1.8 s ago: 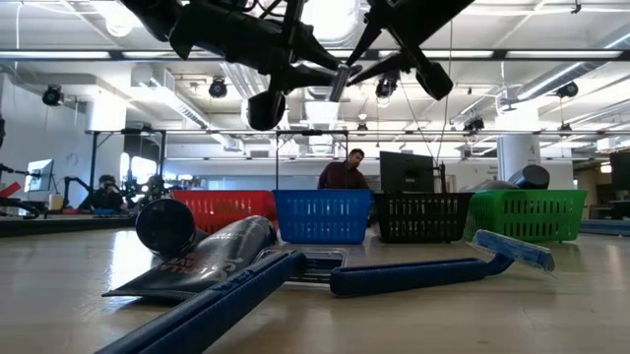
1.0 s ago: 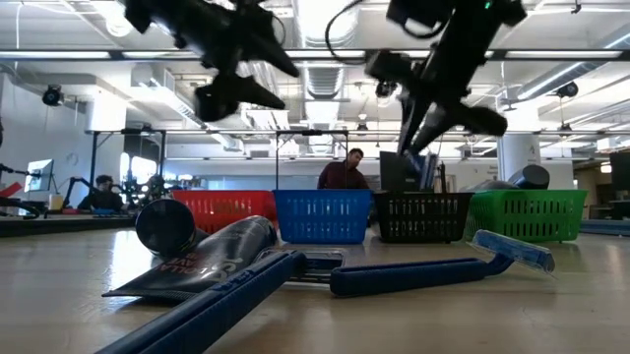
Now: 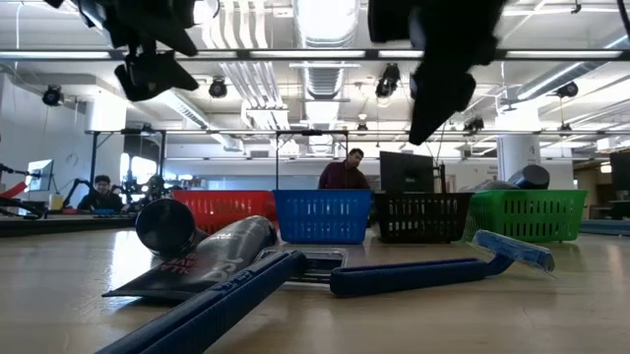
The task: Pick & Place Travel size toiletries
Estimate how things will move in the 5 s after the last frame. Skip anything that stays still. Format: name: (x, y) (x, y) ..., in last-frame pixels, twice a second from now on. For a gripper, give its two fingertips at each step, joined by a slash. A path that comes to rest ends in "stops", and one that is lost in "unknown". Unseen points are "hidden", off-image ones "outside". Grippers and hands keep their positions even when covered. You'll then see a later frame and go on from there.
blue disposable razor: (443, 267) (443, 267) (443, 219) (444, 158) (436, 146) (424, 181) hidden hidden hidden hidden hidden
blue disposable razor: (226, 300) (226, 300) (253, 297) (286, 294) (306, 292) (306, 292) (306, 292) (306, 292) (313, 293) (349, 224) (402, 110)
robot's left gripper: (194, 88)/(195, 57) (180, 91)/(178, 59) (169, 89)/(164, 55) (161, 84)/(156, 48) (168, 81)/(163, 45) (168, 80)/(163, 45) (166, 82)/(160, 46) (144, 100)/(129, 72) (138, 101)/(120, 73) (138, 99)/(119, 74) (169, 93)/(163, 71)
robot's right gripper: (412, 124)/(413, 144) (463, 201)/(416, 204) (470, 290)/(452, 284) (478, 217)/(478, 217) (417, 153)/(418, 153) (409, 194)/(416, 196) (366, 146)/(397, 157) (289, 181)/(358, 204) (289, 257)/(344, 263) (367, 219)/(369, 220) (396, 113)/(397, 113)

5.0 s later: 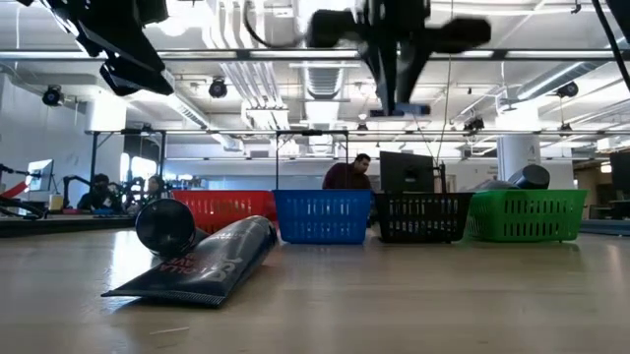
dark tube with black cap: (172, 232) (172, 232) (172, 232) (172, 232) (172, 232) (174, 232) (179, 232) (192, 199) (232, 169) (309, 147) (331, 179)
robot's left gripper: (169, 93)/(163, 71) (162, 109)/(162, 88) (183, 97)/(184, 71) (178, 91)/(170, 63) (164, 92)/(121, 63) (180, 150)/(112, 150) (220, 225)/(149, 242) (203, 251)/(155, 257) (280, 145)/(275, 144) (320, 155)/(328, 148) (311, 181)/(332, 166)
robot's right gripper: (396, 113)/(397, 113) (403, 180)/(404, 180) (404, 195)/(412, 196) (366, 164)/(390, 170) (429, 126)/(467, 139) (486, 136)/(517, 142) (487, 143)/(509, 145) (501, 132)/(523, 135) (501, 127)/(526, 132) (489, 106)/(519, 116) (496, 117)/(526, 126)

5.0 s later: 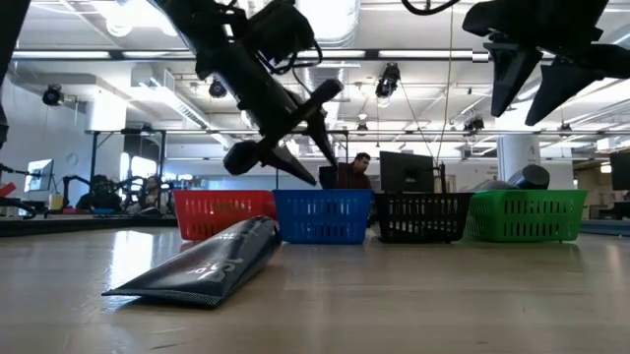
dark tube with black cap: (331, 179) (341, 213) (345, 227) stops
dark Dollar Shave Club tube: (207, 264) (207, 264) (207, 264) (207, 264) (202, 264) (195, 265) (238, 216) (312, 154) (314, 185) (317, 205) (320, 220)
robot's left gripper: (311, 181)/(332, 166) (292, 165)/(313, 147) (259, 166)/(293, 137) (238, 166)/(277, 131) (230, 227)/(292, 206) (238, 262)/(298, 255) (259, 213)/(288, 208) (311, 161)/(329, 157) (305, 174)/(328, 170) (331, 96)/(353, 79) outside
robot's right gripper: (496, 117)/(526, 126) (494, 116)/(527, 126) (505, 120)/(544, 130) (508, 122)/(554, 133) (517, 123)/(552, 133) (522, 125)/(545, 132) (526, 125)/(545, 132) (516, 101)/(534, 111) (515, 105)/(535, 115) (512, 71)/(519, 87) outside

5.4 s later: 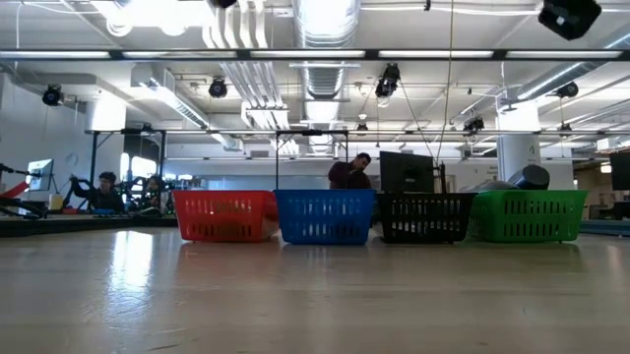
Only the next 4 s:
robot's left gripper: outside (188, 5)/outside (155, 45)/(150, 20) (153, 69)/(150, 48) (140, 123)/(141, 109) (138, 141)/(145, 133) (152, 128)/(160, 113) (171, 92)/(164, 79) unknown
robot's right gripper: outside outside/(520, 28) outside (525, 2)/(500, 33) (505, 62)/(487, 85) (505, 78)/(485, 105) (506, 77)/(483, 108) (508, 74)/(482, 109) unknown

